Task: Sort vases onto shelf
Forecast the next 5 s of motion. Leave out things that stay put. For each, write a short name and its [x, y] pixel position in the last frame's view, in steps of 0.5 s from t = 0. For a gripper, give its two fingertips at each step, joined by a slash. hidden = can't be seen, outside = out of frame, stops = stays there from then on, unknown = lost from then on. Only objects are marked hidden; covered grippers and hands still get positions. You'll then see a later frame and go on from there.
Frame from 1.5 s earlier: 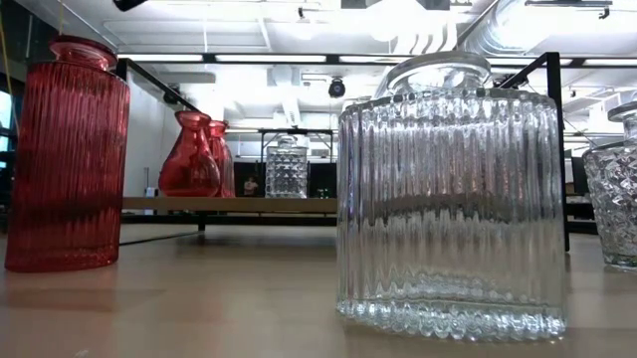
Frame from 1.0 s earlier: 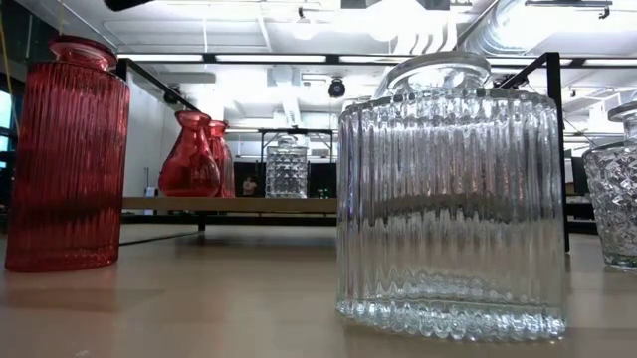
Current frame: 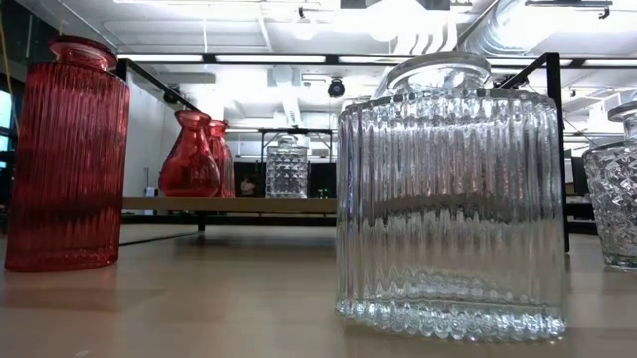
tall red ribbed vase: [69, 159] [69, 159] [69, 159] [69, 159] [69, 159] [72, 159] [81, 160] [92, 162] [102, 164] [92, 164] [74, 162]
robot's left gripper: outside outside outside outside outside [85, 25]/outside [65, 41]/outside [56, 63]/outside [96, 77]/[62, 61] [79, 70]/[70, 66] [72, 37]/[61, 30]

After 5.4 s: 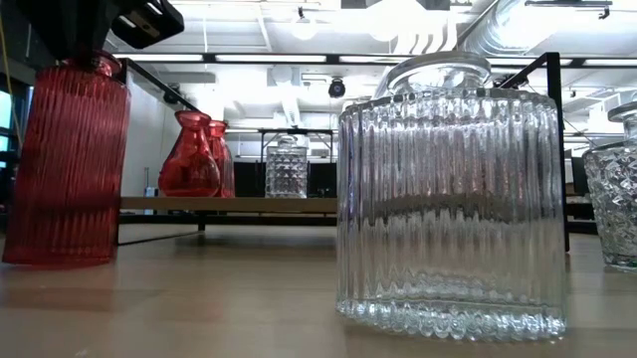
tall red ribbed vase: [70, 161] [95, 121] [139, 105] [157, 119] [169, 124] [176, 128] [174, 128] [172, 131] [174, 133] [172, 134] [168, 133]
robot's left gripper: [71, 37]/[61, 31] [91, 7]/[83, 1] [139, 13]/[133, 9] [161, 41]/[157, 39] [171, 49]/[167, 47] [177, 54]/[173, 52] [175, 54]/[172, 51] [178, 56]/[171, 51] [175, 61]/[166, 56] [175, 63]/[166, 58] [180, 51]/[172, 46]

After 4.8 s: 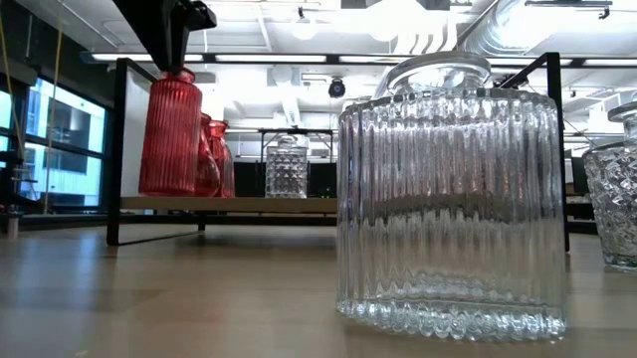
robot's left gripper: [175, 61]/[166, 56] [193, 35]/[186, 30] outside outside outside [124, 25]/[125, 7] [145, 56]/[150, 42] [167, 68]/[174, 57] [168, 74]/[174, 64] [174, 83]/[181, 75] [166, 81]/[172, 72]

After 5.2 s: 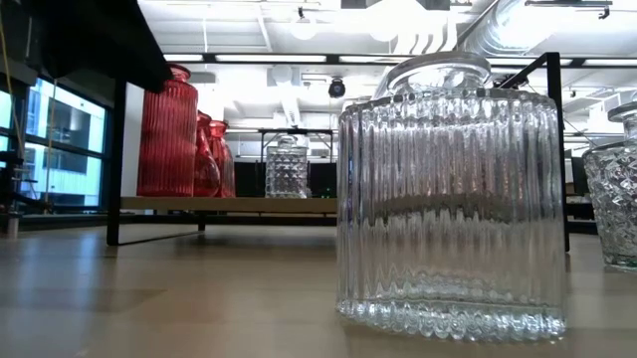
robot's left gripper: [161, 70]/[167, 59] outside outside outside outside outside outside outside outside outside outside

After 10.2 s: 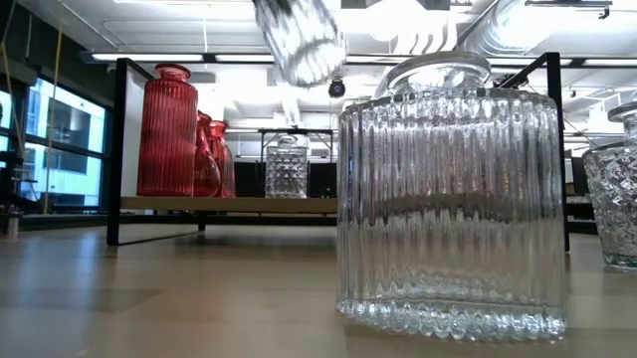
small clear fluted vase: [298, 28] [295, 100] [285, 123] [282, 143] [283, 149] [279, 155] [278, 156] [279, 157] [282, 158] [279, 159] [275, 160]
robot's left gripper: outside [298, 65]/[297, 63] [278, 81]/[277, 79] [286, 102]/[284, 101] [282, 110]/[281, 109] [283, 115]/[281, 113] [283, 116]/[280, 114] [285, 116]/[282, 115] [286, 117]/[284, 117] [285, 117]/[282, 118] [279, 118]/[276, 119]

